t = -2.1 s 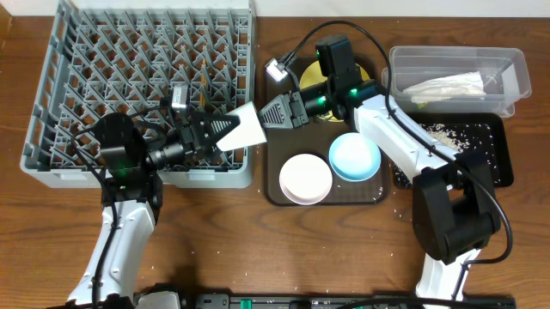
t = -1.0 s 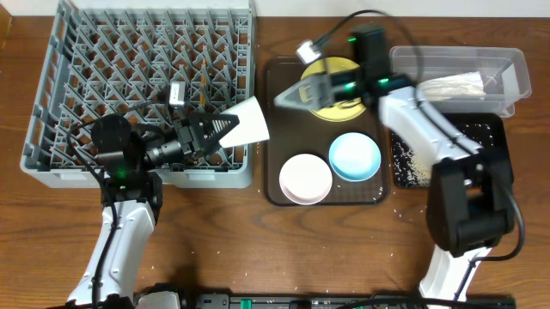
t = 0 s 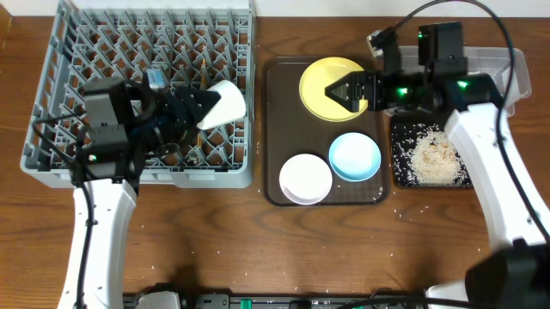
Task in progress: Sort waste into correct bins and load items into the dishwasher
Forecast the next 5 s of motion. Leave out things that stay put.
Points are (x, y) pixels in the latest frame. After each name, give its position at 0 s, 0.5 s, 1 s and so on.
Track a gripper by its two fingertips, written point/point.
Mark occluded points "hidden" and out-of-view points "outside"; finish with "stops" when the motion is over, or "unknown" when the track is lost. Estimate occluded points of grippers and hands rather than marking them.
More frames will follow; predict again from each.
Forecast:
white cup: (222, 105) (220, 124) (225, 149) (224, 155) (223, 155) (221, 152) hidden (218, 149) stops
left gripper: (220, 95)/(217, 106) (226, 117)/(215, 126) (234, 144)/(215, 148) (238, 151)/(212, 156) (243, 151)/(207, 155) (260, 139)/(227, 143) (295, 160)/(270, 159) (303, 173)/(279, 168) (299, 174)/(279, 169) (294, 174)/(282, 171) (293, 174)/(284, 172)
right gripper: (325, 88)/(327, 94) (335, 92)/(337, 98) (337, 98)/(339, 104) (335, 100)/(339, 106) (335, 100)/(339, 106) (341, 100)/(345, 106) (374, 97)/(377, 104) (384, 97)/(387, 104) stops

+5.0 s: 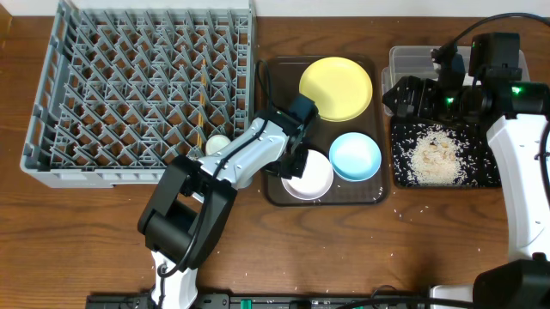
pale pink bowl: (307, 174) (304, 172) (300, 149) (261, 125) (221, 100) (203, 87) (218, 90) (232, 92) (232, 101) stops
left gripper: (293, 173)/(284, 172) (290, 172)/(281, 170) (284, 158)/(277, 154) (247, 131)/(244, 131) (210, 103)/(212, 108) (191, 89)/(196, 97) (202, 99)/(209, 104) (221, 107)/(228, 110) (226, 111)/(234, 115) (238, 110)/(245, 116) (248, 111)/(252, 117)

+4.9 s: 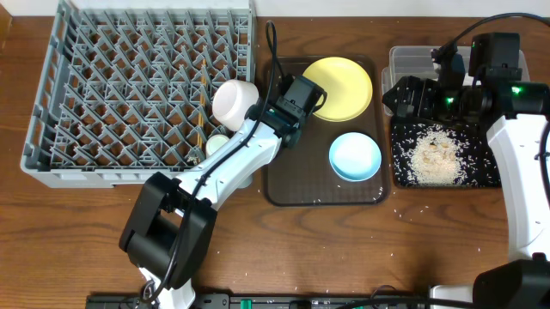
pale pink bowl: (235, 104) (231, 100) (221, 98) (218, 96) (217, 97) (220, 103) (224, 111) hidden (229, 118) stops
left gripper: (248, 112)/(253, 118) (246, 108)/(250, 114) (231, 102)/(236, 110) (227, 101)/(232, 109) (222, 104)/(228, 110) (222, 109)/(230, 115) (222, 115)/(233, 120) (277, 131)/(254, 126) (316, 140)/(292, 136) (343, 158)/(321, 154) (341, 164)/(328, 162)

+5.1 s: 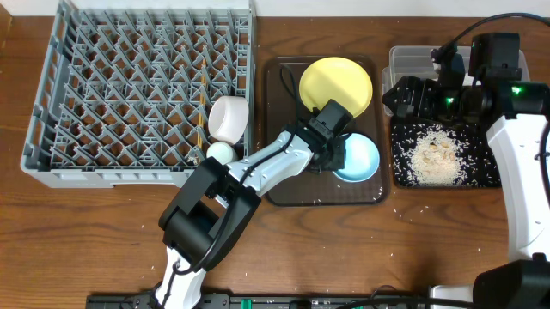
light blue bowl: (354, 157) (341, 133) (271, 68) (216, 32) (201, 37) (202, 47) (218, 51) (224, 62) (227, 72) stops
left gripper: (340, 165)/(329, 163) (325, 142)/(316, 139) (256, 75)/(248, 72) (199, 33)/(200, 39) (183, 36)/(189, 45) (184, 46)/(190, 55) (196, 49)/(203, 60) (218, 52)/(225, 67) (249, 61)/(250, 77) (293, 90)/(272, 84) (308, 100)/(287, 93)

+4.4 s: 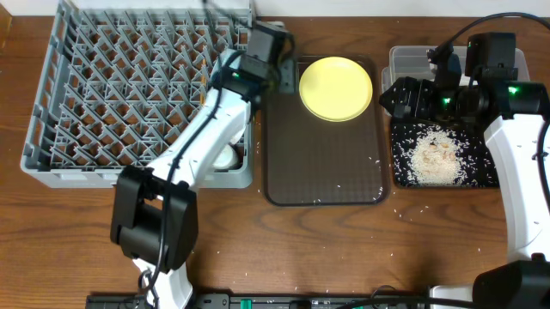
yellow plate: (335, 88) (335, 88) (335, 88) (336, 89) (337, 110) (331, 121) (330, 124) (330, 124) (331, 124) (333, 124) (329, 121)
left gripper: (290, 88)/(269, 82) (305, 98)/(284, 91) (319, 108)/(300, 100) (324, 117)/(309, 108) (318, 124)/(309, 118) (311, 121)/(299, 117) (294, 116)/(278, 114) (309, 129)/(290, 130) (313, 134)/(297, 136) (314, 135)/(302, 141) (307, 132)/(298, 136)

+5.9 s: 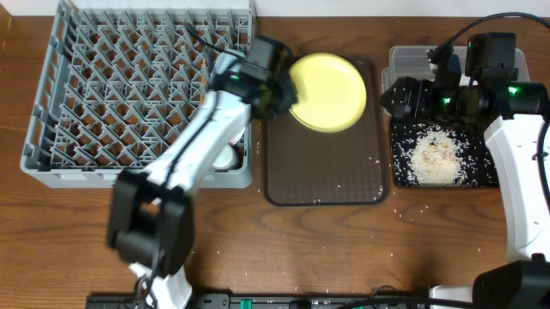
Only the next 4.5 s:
yellow plate: (326, 93) (242, 66) (182, 58) (168, 72) (173, 80) (182, 88) stops
left gripper: (294, 100)/(288, 106) (214, 81)/(207, 88) (164, 77)/(156, 82) (155, 84)/(147, 88) (162, 88)/(154, 93) (188, 88)/(178, 90) (188, 84)/(169, 88) (152, 173)/(130, 150) (188, 235)/(163, 246) (189, 235)/(163, 245)

